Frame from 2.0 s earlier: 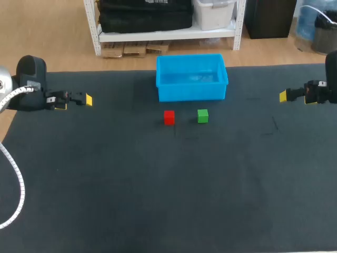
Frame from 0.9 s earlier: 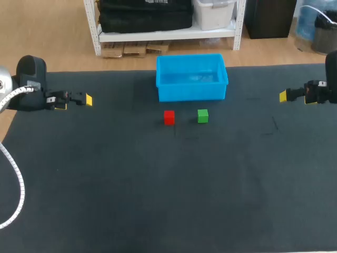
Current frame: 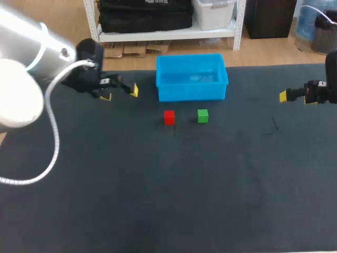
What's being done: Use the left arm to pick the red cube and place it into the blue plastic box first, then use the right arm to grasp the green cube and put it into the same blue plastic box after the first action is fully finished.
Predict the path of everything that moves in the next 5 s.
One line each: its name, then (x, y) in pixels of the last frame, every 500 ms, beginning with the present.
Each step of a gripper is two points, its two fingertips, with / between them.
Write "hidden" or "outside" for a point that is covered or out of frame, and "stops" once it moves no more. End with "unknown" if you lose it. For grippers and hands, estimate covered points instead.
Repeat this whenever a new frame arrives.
robot's left gripper: (110, 98)/(135, 95) (115, 96)/(140, 94) (116, 98)/(143, 95) (131, 97)/(159, 94) (139, 102)/(168, 100) (147, 106)/(176, 105) (149, 111)/(177, 110) (151, 116)/(178, 115) (150, 118)/(177, 116) (151, 119)/(178, 117) (156, 119)/(176, 119)

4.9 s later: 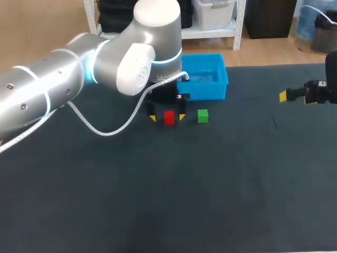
red cube: (169, 118) (168, 109) (167, 101) (162, 89) (154, 78) (151, 71) (146, 75) (153, 69) (164, 65) (171, 70) (171, 71)
robot's left gripper: (154, 119)/(178, 119) (162, 119)/(171, 119) (165, 109)/(175, 109) (158, 90)/(168, 90) (152, 80)/(161, 81) (148, 70)/(157, 72) (144, 73)/(151, 76) (152, 68)/(158, 70) (162, 66)/(168, 67) (169, 71)/(176, 72) (169, 71)/(176, 72)

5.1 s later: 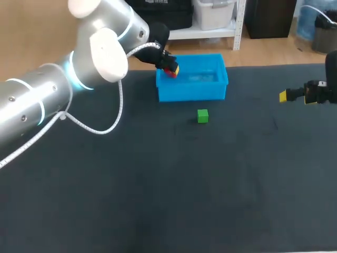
red cube: (171, 71) (172, 73) (172, 87) stops
robot's left gripper: (169, 71)/(176, 73) (169, 74)/(177, 75) (166, 72)/(183, 76) (164, 61)/(186, 66) (149, 54)/(172, 59) (128, 62)/(153, 66) (104, 84)/(131, 88) (97, 96)/(122, 100) (93, 94)/(117, 98) (91, 96)/(113, 100) (91, 95)/(114, 99)
robot's right gripper: (281, 100)/(306, 101) (281, 100)/(306, 101) (281, 100)/(306, 101) (281, 100)/(306, 101) (281, 100)/(306, 101) (281, 100)/(306, 101) (281, 100)/(306, 101) (281, 100)/(306, 101) (281, 100)/(306, 101) (281, 100)/(306, 101) (260, 95)/(284, 95)

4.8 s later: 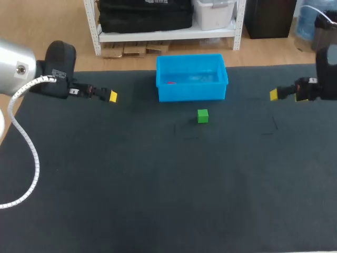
robot's right gripper: (272, 98)/(296, 99) (240, 95)/(264, 94) (210, 103)/(237, 98) (203, 103)/(230, 97) (203, 103)/(230, 98) (201, 106)/(230, 102) (191, 107)/(220, 103) (189, 115)/(217, 111) (189, 118)/(216, 114) (191, 117)/(218, 114) (192, 118)/(218, 116)

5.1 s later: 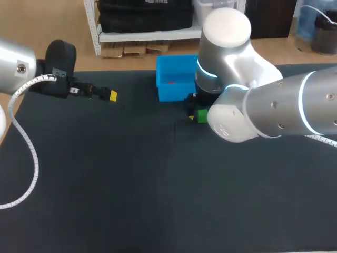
green cube: (203, 116) (206, 115) (207, 99) (207, 82) (207, 71) (208, 70) (208, 70) (205, 67) (201, 64) (200, 69) (197, 82)
robot's right gripper: (193, 118)/(216, 116) (201, 118)/(210, 118) (200, 108)/(210, 107) (200, 84)/(210, 83) (199, 69)/(209, 69) (201, 73)/(212, 72) (200, 69)/(210, 69) (197, 65)/(206, 66) (195, 64)/(204, 64) (195, 70)/(203, 71) (190, 68)/(206, 68)

